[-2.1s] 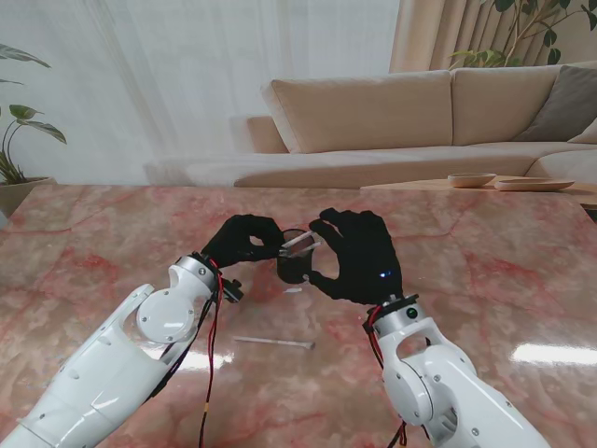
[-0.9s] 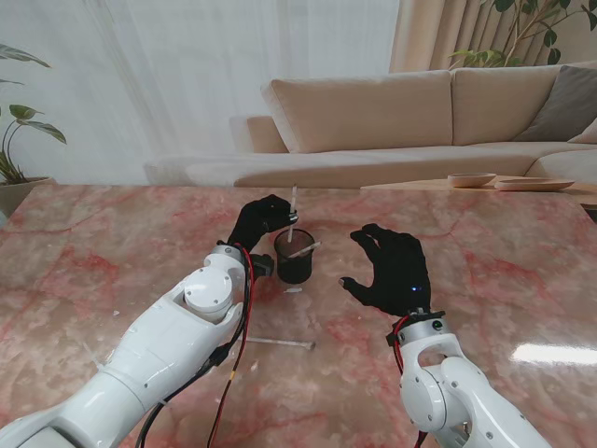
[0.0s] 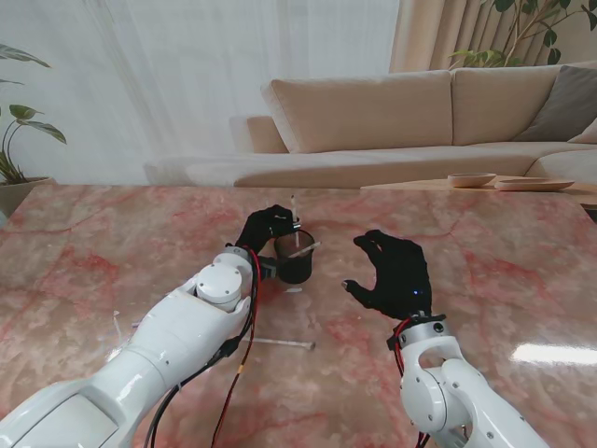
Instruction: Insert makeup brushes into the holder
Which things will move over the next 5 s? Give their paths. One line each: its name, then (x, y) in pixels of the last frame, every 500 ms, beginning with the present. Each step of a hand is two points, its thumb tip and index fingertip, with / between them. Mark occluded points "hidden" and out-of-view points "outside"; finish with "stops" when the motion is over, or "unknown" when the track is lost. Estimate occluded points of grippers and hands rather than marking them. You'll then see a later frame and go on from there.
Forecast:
white makeup brush: (296, 221) (298, 232) (302, 251) stops
left robot hand: (298, 225)/(292, 218) (299, 232)/(299, 223) (296, 231)/(303, 218) (288, 232)/(296, 210) (271, 253)/(279, 221) (253, 282)/(262, 243) (248, 287)/(257, 247) (246, 287)/(256, 248) (244, 286)/(253, 248) stops
right robot hand: (343, 284)/(354, 240) (344, 285)/(354, 241) (343, 285)/(354, 242) (341, 288)/(352, 244) (331, 305)/(342, 264) (316, 332)/(324, 298) (307, 352)/(311, 327) (301, 356)/(302, 336) (301, 350)/(300, 336) (304, 344)/(301, 334) (305, 340)/(302, 332)

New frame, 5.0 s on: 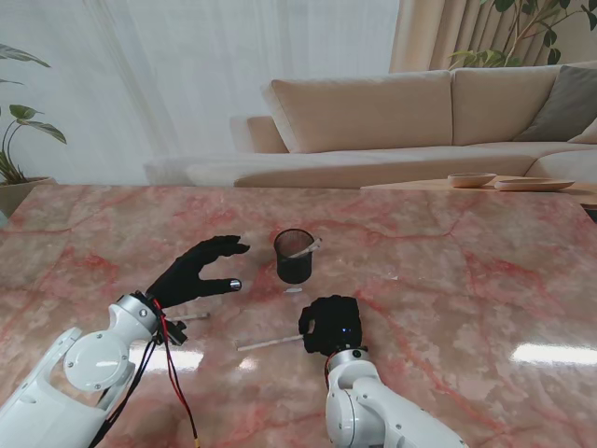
white makeup brush: (277, 342) (278, 342) (288, 338) (291, 328) (294, 318) (291, 310) (287, 305) (285, 303) stops
left robot hand: (241, 285)/(249, 247) (240, 284)/(249, 247) (239, 284)/(248, 247) (241, 286)/(249, 254) (247, 299)/(254, 277) (264, 300)/(270, 285) (276, 300)/(283, 289) (283, 306)/(289, 296) stops
right robot hand: (305, 340)/(302, 332) (305, 338)/(302, 330) (314, 337)/(312, 329) (317, 325)/(315, 316) (322, 307)/(318, 301) (319, 295)/(313, 289) (314, 288)/(308, 281) (311, 286)/(305, 279) (309, 285)/(304, 277) (308, 285)/(302, 276) (308, 283)/(301, 266)

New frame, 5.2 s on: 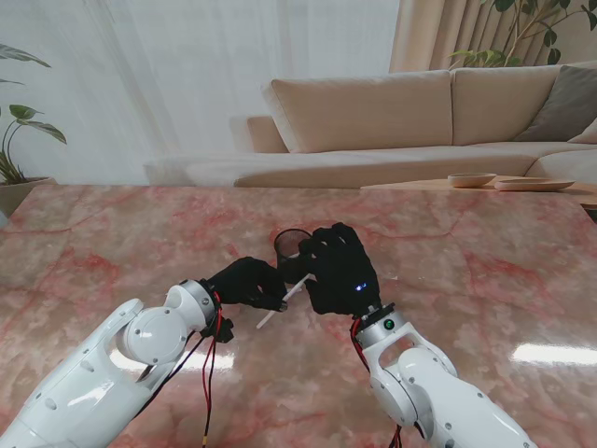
white makeup brush: (285, 300) (286, 295) (286, 274) (285, 240) (289, 220) (296, 217) (298, 220) (291, 240) (286, 249) stops
left robot hand: (285, 306)/(285, 295) (287, 301)/(285, 290) (286, 281)/(283, 271) (286, 249)/(281, 240) (293, 228)/(287, 220) (300, 225)/(294, 218) (302, 229)/(296, 221) (299, 236)/(302, 222) (291, 234)/(297, 209) (262, 243)/(268, 212) (212, 279)/(222, 245)
right robot hand: (308, 283)/(300, 261) (303, 289)/(291, 245) (309, 292)/(309, 238) (330, 288)/(337, 235) (345, 292)/(357, 242) (350, 295)/(363, 247) (352, 296)/(365, 249) (352, 296)/(365, 249) (352, 295)/(365, 248) (357, 295)/(371, 248) (368, 298)/(385, 249)

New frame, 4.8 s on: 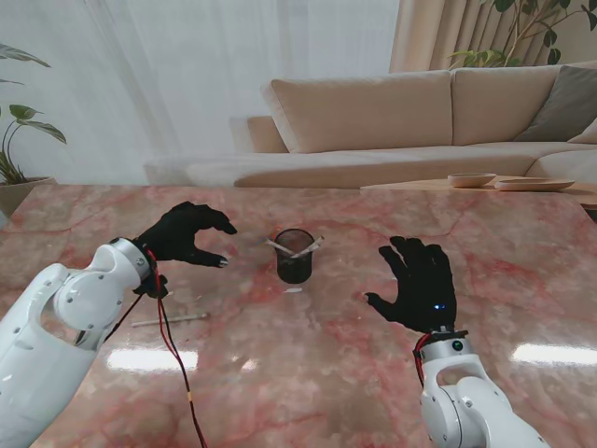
left robot hand: (227, 262)/(235, 232) (202, 295)/(211, 261) (199, 309)/(205, 279) (196, 315)/(203, 293) (194, 321)/(202, 306) (195, 321)/(201, 313) (192, 319)/(198, 313) (185, 320)/(192, 312) (179, 321)/(183, 312) (173, 321)/(173, 315) (176, 320)/(177, 313)
right robot hand: (365, 296)/(380, 249) (374, 296)/(390, 248) (379, 291)/(392, 248) (378, 290)/(391, 249) (377, 290)/(390, 249) (377, 289)/(390, 250) (378, 289)/(391, 250) (379, 289)/(391, 250) (379, 289)/(391, 249) (380, 287)/(392, 248) (382, 285)/(395, 246)

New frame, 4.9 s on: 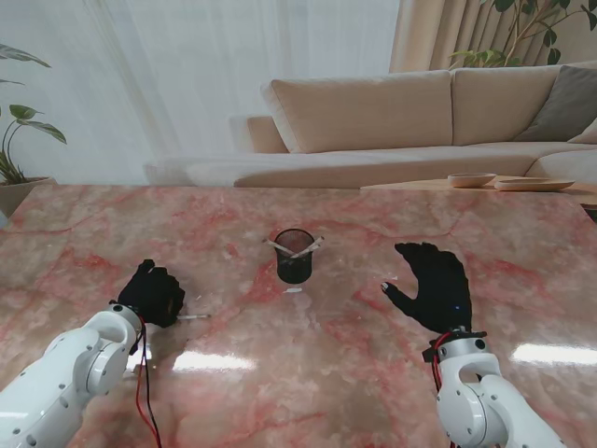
white makeup brush: (172, 319) (172, 319) (173, 318) (180, 318) (187, 312) (195, 301) (215, 277) (247, 238) (273, 211) (290, 204) (297, 209)
left robot hand: (175, 320)/(177, 313) (176, 321)/(178, 314) (178, 320)/(180, 313) (184, 319)/(187, 312) (191, 313)/(192, 306) (199, 301)/(197, 295) (218, 279)/(214, 272) (250, 239)/(245, 231) (274, 210)/(269, 203) (291, 202)/(287, 196) (297, 205)/(293, 198)

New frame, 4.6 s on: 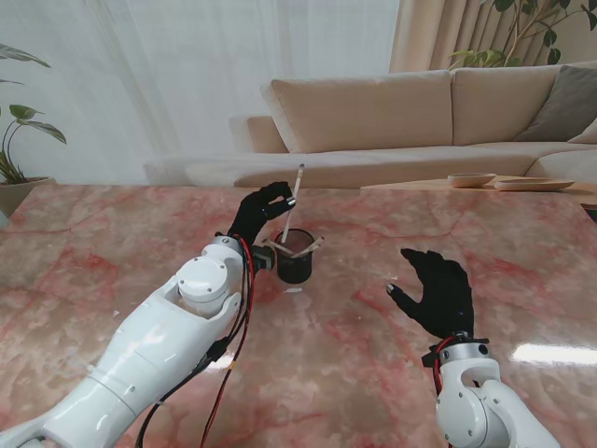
white makeup brush: (301, 252) (304, 252) (306, 252) (308, 252) (310, 251) (313, 250) stops
white makeup brush: (285, 250) (288, 251) (290, 251) (292, 251) (295, 250) (299, 249) stops
white makeup brush: (293, 203) (298, 210) (302, 217) (306, 217) (310, 216) (313, 216) (314, 218) (315, 218) (318, 232) stops
white makeup brush: (299, 253) (301, 254) (303, 255) (305, 254) (307, 254) stops
black mesh holder: (294, 256) (296, 256) (298, 256) (300, 255) (301, 255) (304, 254) stops
left robot hand: (294, 202)/(289, 195) (298, 206)/(294, 199) (302, 211)/(300, 203) (306, 210)/(303, 203) (310, 209)/(307, 202) (313, 209)/(311, 203) (314, 212)/(312, 204) (314, 212)/(312, 204) (313, 216)/(317, 211) (313, 218)/(318, 201) (295, 222)/(302, 195)

